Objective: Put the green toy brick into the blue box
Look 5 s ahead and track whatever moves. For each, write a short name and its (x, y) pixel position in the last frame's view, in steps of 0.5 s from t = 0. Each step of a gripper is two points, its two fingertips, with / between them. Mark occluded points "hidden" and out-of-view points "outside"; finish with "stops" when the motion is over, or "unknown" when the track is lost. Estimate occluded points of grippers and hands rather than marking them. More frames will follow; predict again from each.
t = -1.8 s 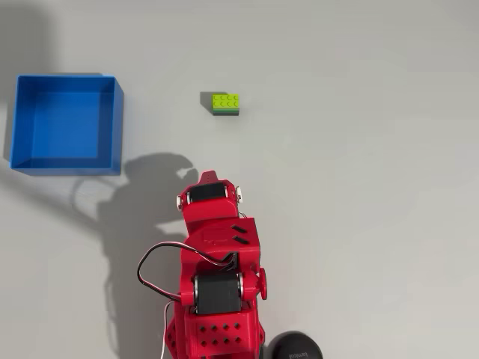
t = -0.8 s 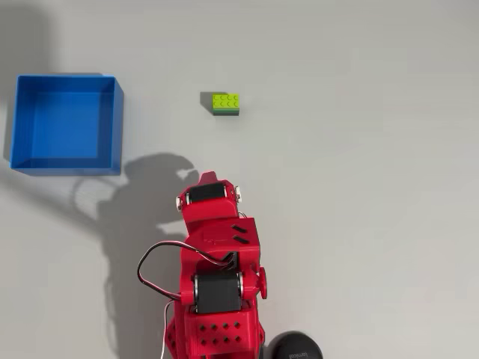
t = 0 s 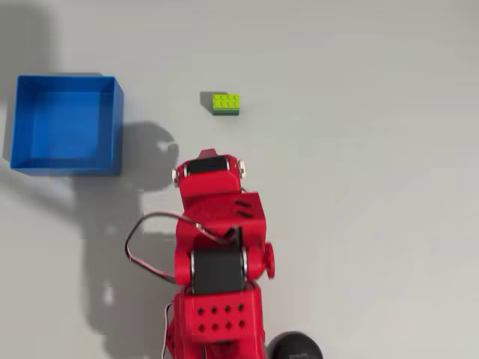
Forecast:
red robot gripper: (207, 151)/(210, 161) (205, 102)/(211, 132) (221, 70)/(223, 117) (233, 77)/(232, 120) (245, 84)/(239, 123) (240, 83)/(235, 122) (229, 85)/(227, 122) (226, 90)/(224, 120) (224, 99)/(223, 114) (215, 97)/(215, 113) (195, 93)/(197, 110)

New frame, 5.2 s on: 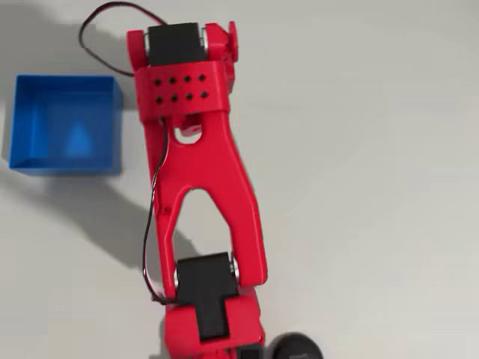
red robot gripper: (185, 92)/(188, 109) (109, 109)/(117, 126) (70, 127)/(81, 142) (55, 131)/(67, 145) (57, 126)/(68, 139) (62, 121)/(73, 135) (57, 113)/(72, 135) (63, 103)/(81, 131) (87, 91)/(103, 123) (164, 92)/(171, 124) (208, 108)/(211, 133)

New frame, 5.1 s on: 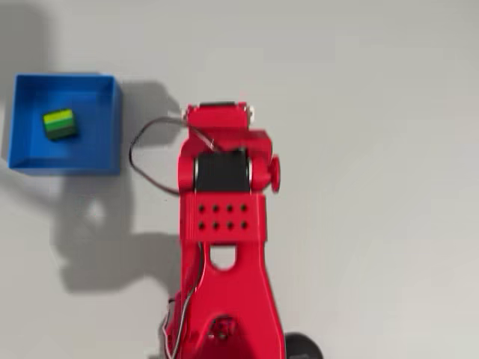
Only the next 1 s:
red robot gripper: (217, 111)/(219, 135) (214, 161)/(215, 171) (213, 162)/(214, 171)

